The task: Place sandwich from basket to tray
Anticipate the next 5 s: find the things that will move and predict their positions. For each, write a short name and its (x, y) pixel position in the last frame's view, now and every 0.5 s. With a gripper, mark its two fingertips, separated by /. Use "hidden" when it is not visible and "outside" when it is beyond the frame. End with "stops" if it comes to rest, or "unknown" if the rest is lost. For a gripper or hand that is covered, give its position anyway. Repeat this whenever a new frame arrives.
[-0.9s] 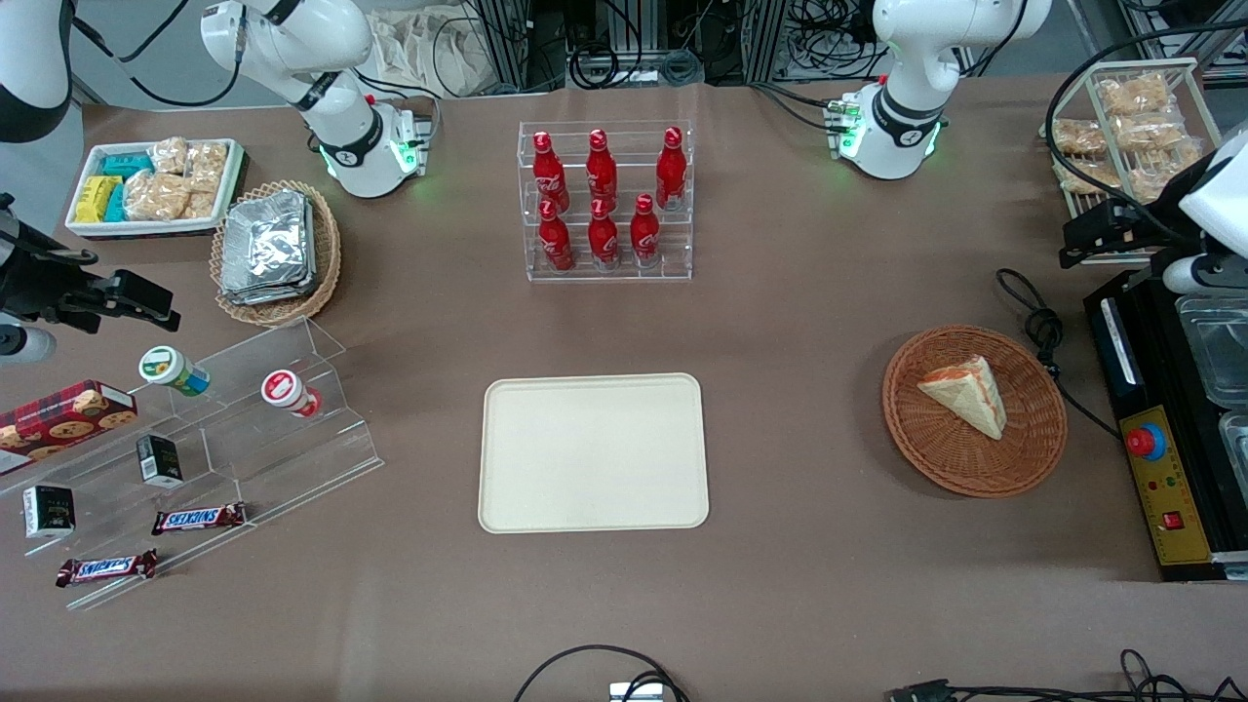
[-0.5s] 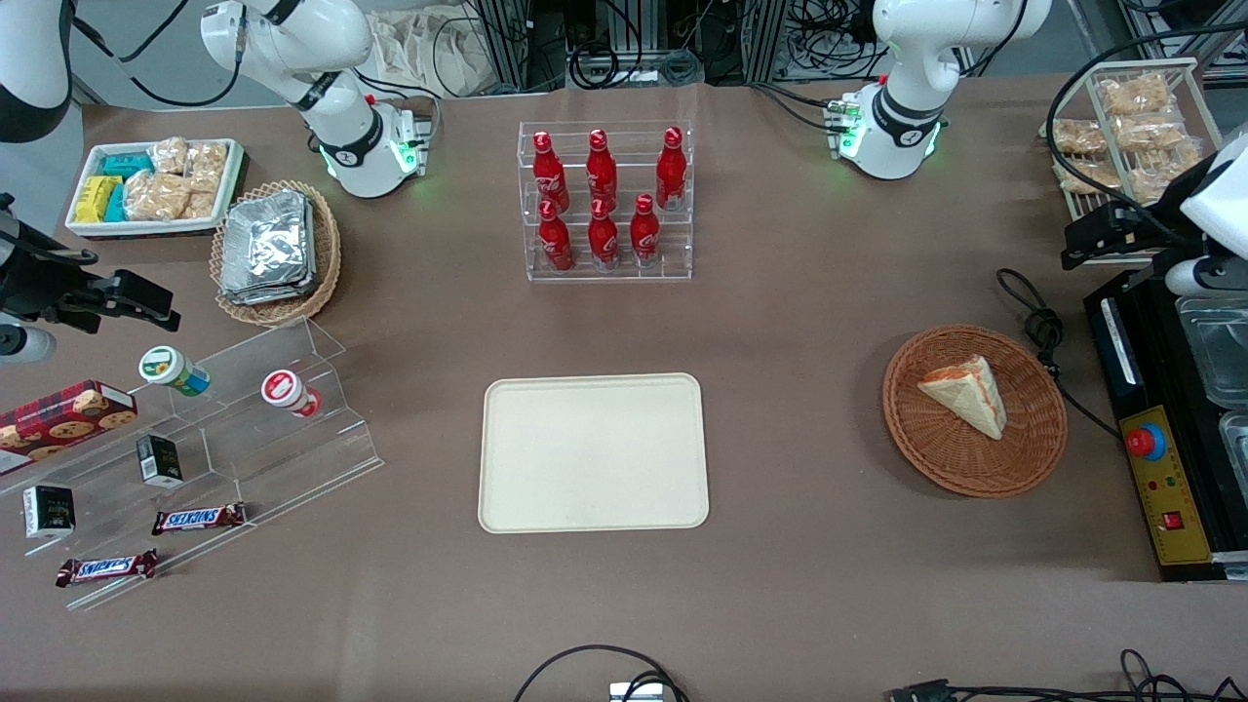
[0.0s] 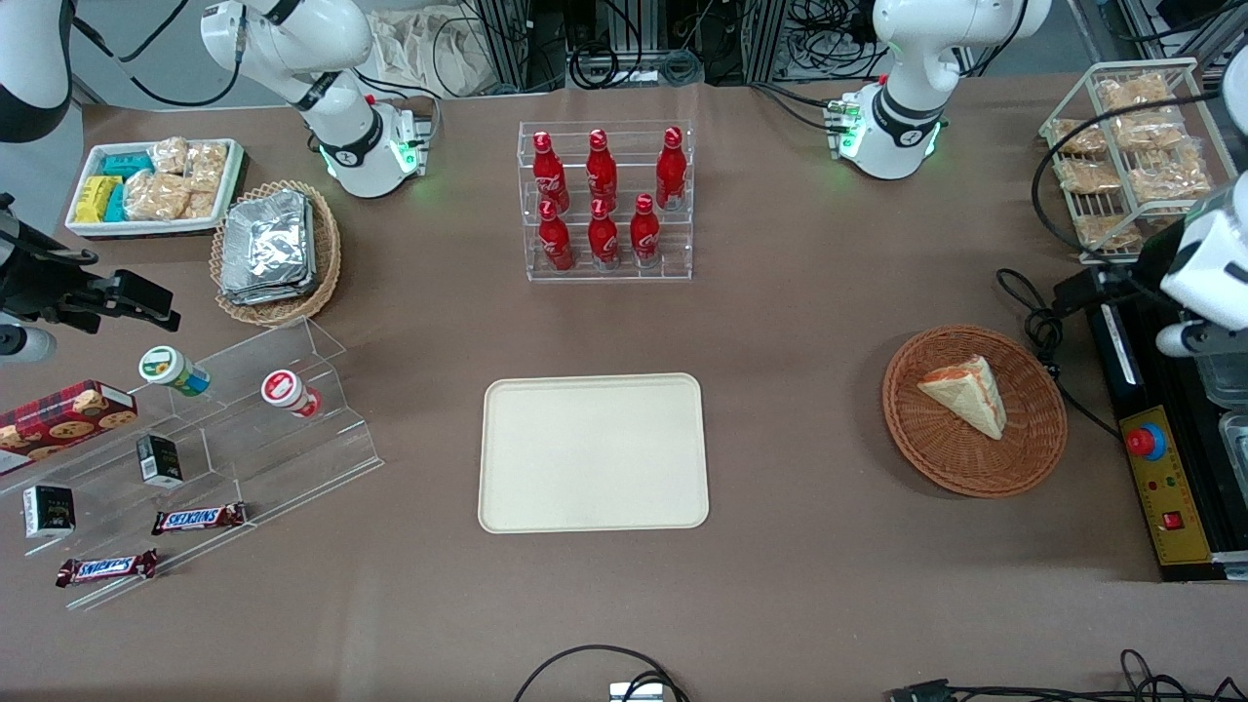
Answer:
triangular sandwich: (969, 394) (969, 394) (969, 394) (969, 394) (969, 396) (970, 398) (971, 399) (977, 401) (981, 398) (975, 399) (922, 410)
gripper: (1058, 312)/(1134, 303) (1035, 349)/(1094, 325) (999, 362)/(1043, 330) (981, 370)/(1017, 336) (967, 383)/(1000, 349) (958, 396)/(989, 362) (957, 397)/(979, 372) (969, 392)/(977, 385) (987, 380)/(998, 378) (984, 375)/(998, 377) (935, 380)/(953, 383)

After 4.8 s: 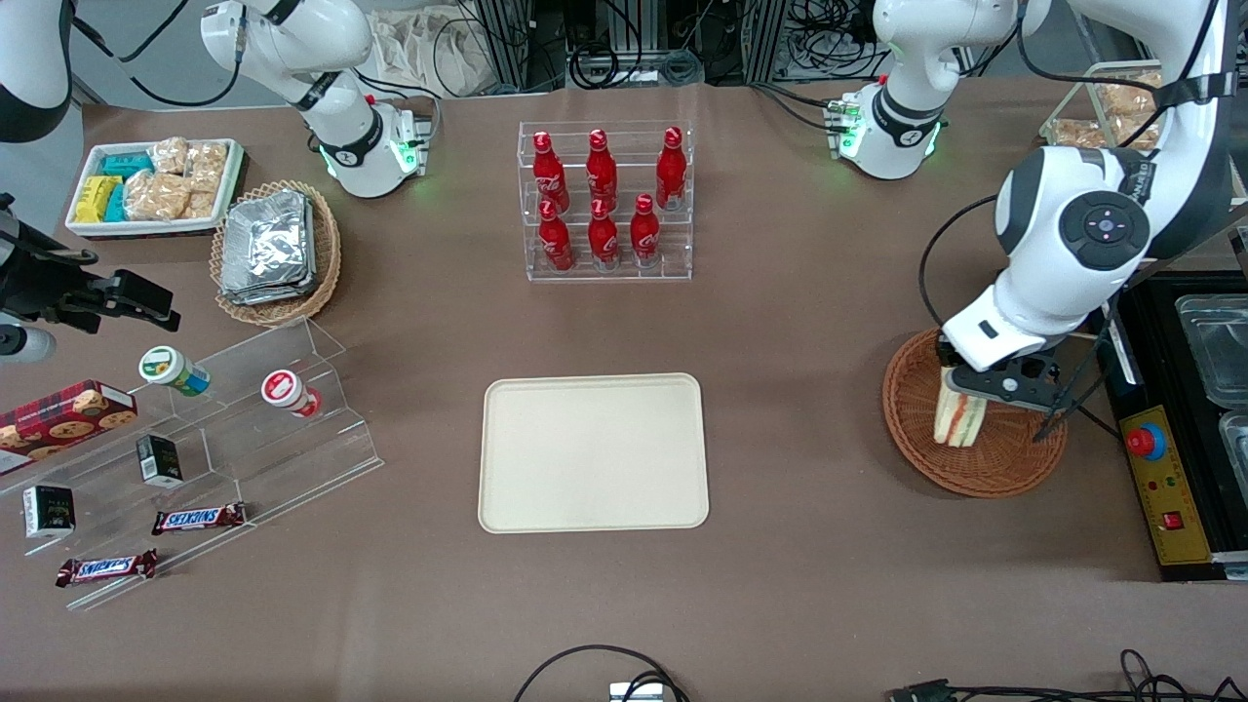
triangular sandwich: (959, 406) (865, 416) (771, 425) (682, 436) (669, 443) stops
gripper: (961, 375)/(978, 379) (861, 394)/(878, 396) (738, 399)/(754, 400) (678, 407)/(696, 409) (669, 429)/(685, 430) (657, 430)/(673, 431) (641, 431)/(688, 433) (648, 450)/(703, 445) (733, 456)/(792, 438) (848, 459)/(911, 430) (962, 418)/(1036, 395)

